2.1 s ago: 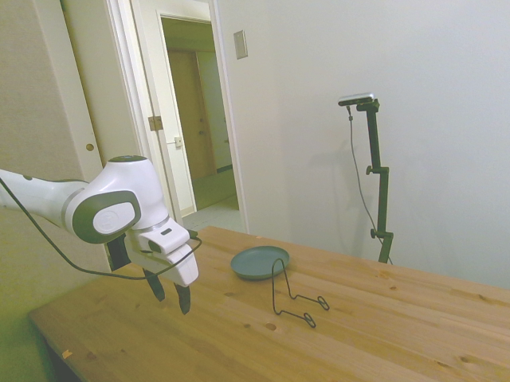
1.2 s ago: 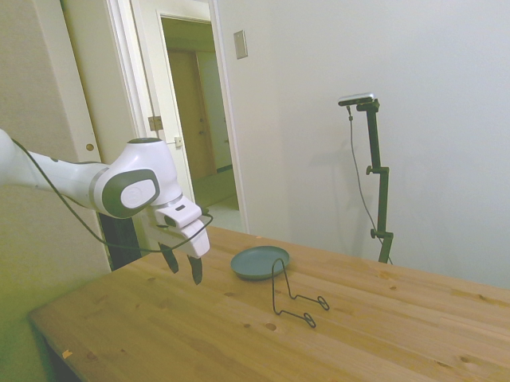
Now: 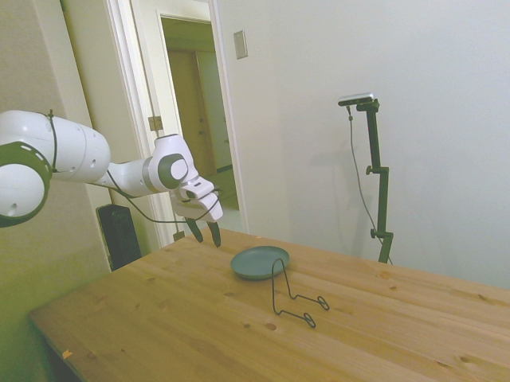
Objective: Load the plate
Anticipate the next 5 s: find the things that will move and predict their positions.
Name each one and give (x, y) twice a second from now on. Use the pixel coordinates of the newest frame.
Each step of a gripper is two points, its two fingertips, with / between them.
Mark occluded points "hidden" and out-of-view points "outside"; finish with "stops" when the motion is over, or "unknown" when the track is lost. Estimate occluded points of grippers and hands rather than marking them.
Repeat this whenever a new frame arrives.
gripper: (218, 242)/(202, 238) (228, 246)/(213, 243) (233, 250)/(219, 247) (237, 252)/(223, 250) (240, 255)/(226, 254) (241, 257)/(228, 255) (243, 258)/(229, 257) (245, 259)/(232, 258) (244, 260)/(236, 260) (244, 260)/(242, 260) (242, 259)/(242, 259)

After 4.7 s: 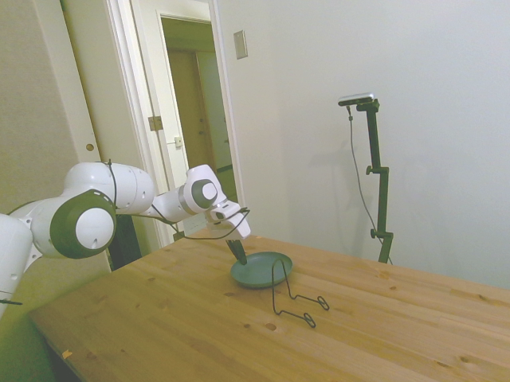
teal plate: (261, 270) (254, 264) (236, 247) (212, 222) (203, 220) (214, 217) (229, 216) (252, 220) (268, 227) (282, 233) (284, 241)
gripper: (243, 259)/(243, 259) (238, 254)/(238, 254) (219, 229)/(219, 229) (188, 204)/(188, 204) (172, 197)/(172, 197) (185, 199)/(185, 199) (197, 194)/(197, 194) (220, 194)/(220, 194) (239, 200)/(239, 200) (259, 206)/(259, 206) (257, 214)/(257, 214)

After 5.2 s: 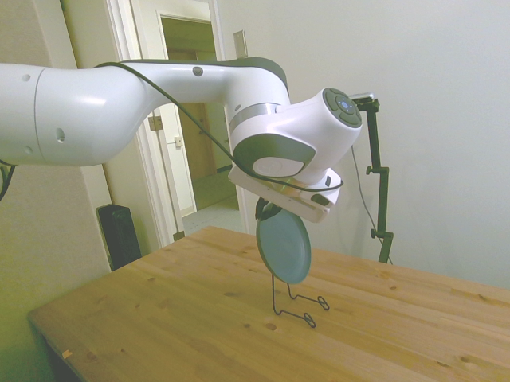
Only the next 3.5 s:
teal plate: (284, 244) (284, 250) (289, 263) (290, 267) (291, 273) (290, 278) (290, 280) (291, 281)
gripper: (259, 217)/(259, 217) (261, 221)/(261, 221) (267, 232)/(267, 232) (268, 235)/(268, 235) (270, 243)/(270, 243) (270, 246)/(270, 246) (270, 249)/(270, 249) (271, 250)/(271, 250)

